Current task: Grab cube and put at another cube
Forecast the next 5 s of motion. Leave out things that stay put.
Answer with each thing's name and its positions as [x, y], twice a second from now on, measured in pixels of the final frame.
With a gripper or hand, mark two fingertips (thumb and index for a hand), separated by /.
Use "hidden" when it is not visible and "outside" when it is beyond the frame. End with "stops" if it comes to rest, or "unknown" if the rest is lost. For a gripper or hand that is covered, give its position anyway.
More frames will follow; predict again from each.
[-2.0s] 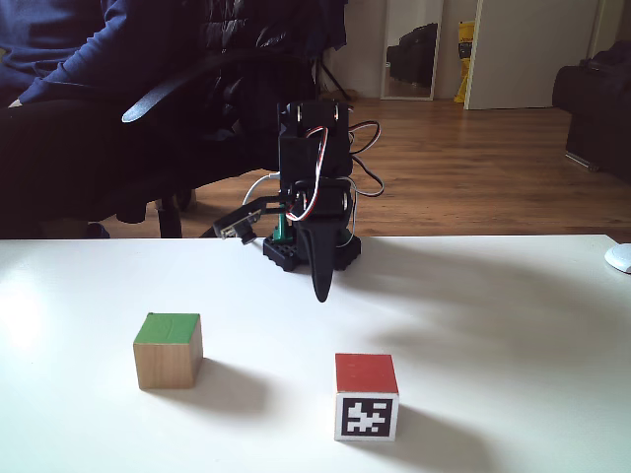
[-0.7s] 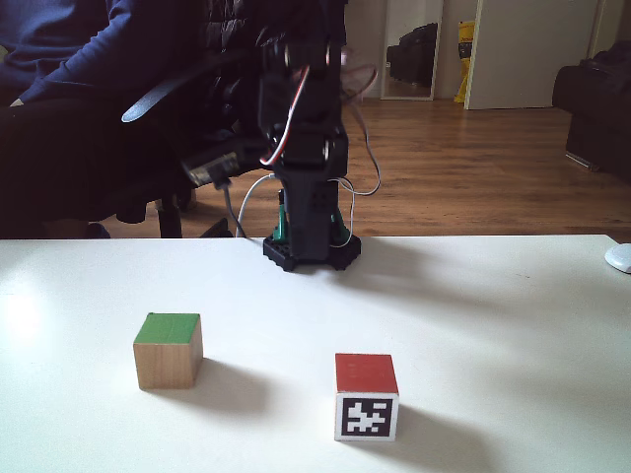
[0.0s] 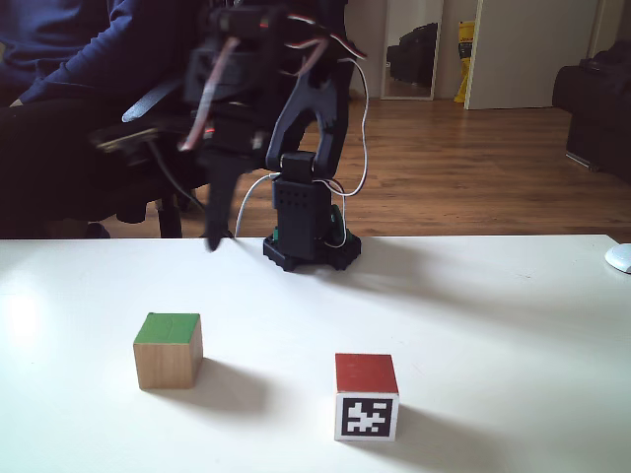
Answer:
wooden cube with green top: [169, 351] [169, 351] [169, 351] [169, 351] [169, 351] [169, 350] [187, 327] [251, 288] [343, 276] [368, 304] [368, 327]
gripper: [210, 253]/[210, 257] [175, 270]/[160, 298] [172, 294]/[142, 348] [182, 320]/[161, 373] [182, 341]/[163, 393] [182, 346]/[169, 384] [191, 339]/[180, 371] [259, 277]/[255, 295] [350, 270]/[356, 289] [370, 308]/[377, 335] [366, 325]/[372, 355]

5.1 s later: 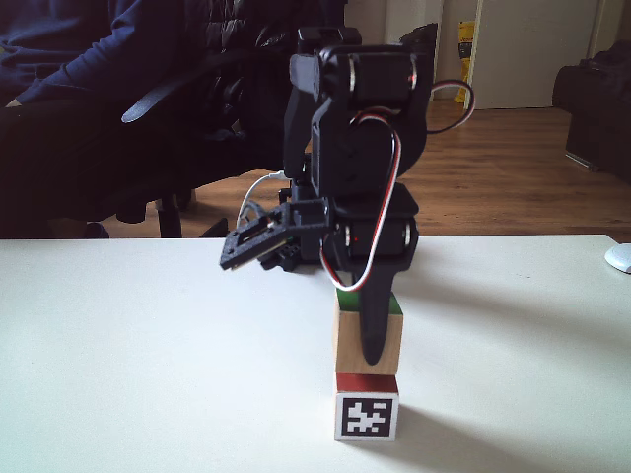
wooden cube with green top: [368, 330] [367, 345] [367, 345] [367, 345] [367, 345] [367, 345] [367, 345] [364, 344] [275, 347] [204, 350] [204, 350]
human hand: outside outside outside outside outside outside outside [324, 350]/[402, 361] [217, 337]/[318, 373] [131, 326]/[250, 382] outside
gripper: [366, 327]/[372, 358] [366, 329]/[370, 373] [381, 248]/[396, 279] [301, 243]/[301, 243] [306, 302]/[306, 302] stops

